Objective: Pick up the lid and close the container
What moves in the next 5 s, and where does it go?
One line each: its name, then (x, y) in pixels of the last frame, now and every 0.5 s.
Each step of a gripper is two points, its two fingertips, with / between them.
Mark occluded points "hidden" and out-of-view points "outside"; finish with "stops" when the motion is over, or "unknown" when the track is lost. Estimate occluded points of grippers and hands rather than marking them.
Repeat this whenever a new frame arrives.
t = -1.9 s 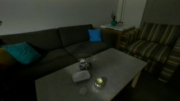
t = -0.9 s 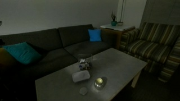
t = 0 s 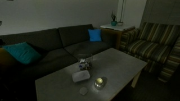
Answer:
gripper: outside (21, 13)/(18, 17) (40, 14)/(33, 15) (59, 28)/(48, 26) (61, 31)/(50, 29) (65, 31)/(54, 30) (73, 39)/(63, 39) (78, 48)/(69, 47) (78, 54)/(68, 53) (78, 54)/(69, 53) (79, 57)/(69, 56)

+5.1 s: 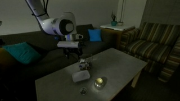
gripper: (79, 59)/(69, 58) (82, 65)/(73, 65) (85, 71)/(76, 71) (85, 72)/(76, 71) (84, 74)/(75, 74) (85, 73)/(76, 73) (87, 73)/(78, 74) (90, 67)/(81, 68) (92, 70)/(83, 71) (88, 73)/(78, 74) (84, 77)/(75, 77)

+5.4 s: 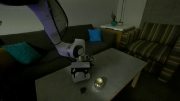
gripper: (85, 77)/(75, 77) (86, 75)/(77, 75) (85, 74)/(76, 74) (85, 74)/(76, 73) (85, 73)/(76, 72) (86, 72)/(77, 71) (86, 74)/(77, 73) (84, 76)/(76, 74) (84, 76)/(76, 74) (85, 76)/(77, 74) (84, 75)/(79, 74)

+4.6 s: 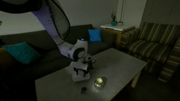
white rectangular lid: (81, 77) (81, 76) (84, 75) (88, 74) (91, 72) (90, 68) (87, 63) (84, 57) (82, 50) (81, 50) (83, 53)
gripper: (85, 76)/(78, 74) (84, 75)/(79, 74) (87, 76)/(82, 75) (90, 75)/(85, 74) (94, 70)/(89, 70) (92, 67)/(87, 67) (90, 62)/(85, 62) (87, 55)/(82, 55) (85, 49)/(80, 49) (84, 49)/(79, 48) (86, 53)/(81, 51)

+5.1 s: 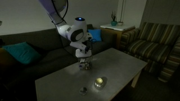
white rectangular lid: (84, 53) (86, 54) (86, 56) (86, 56) (86, 57) (85, 58) stops
gripper: (86, 53)/(82, 51) (88, 53)/(84, 52) (88, 55)/(84, 53) (89, 55)/(84, 54) (89, 56)/(84, 55) (87, 57)/(83, 56) (87, 58)/(81, 57) (88, 57)/(80, 56) (87, 56)/(81, 55) (86, 55)/(79, 54) (83, 55)/(81, 55)

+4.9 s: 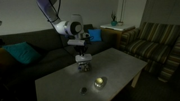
gripper: (84, 56)/(81, 55) (82, 55)/(82, 55) (82, 57)/(82, 57) (83, 57)/(83, 57) (83, 58)/(83, 58) (83, 58)/(83, 58) (83, 58)/(83, 58) (83, 58)/(83, 58) (83, 58)/(83, 58) stops

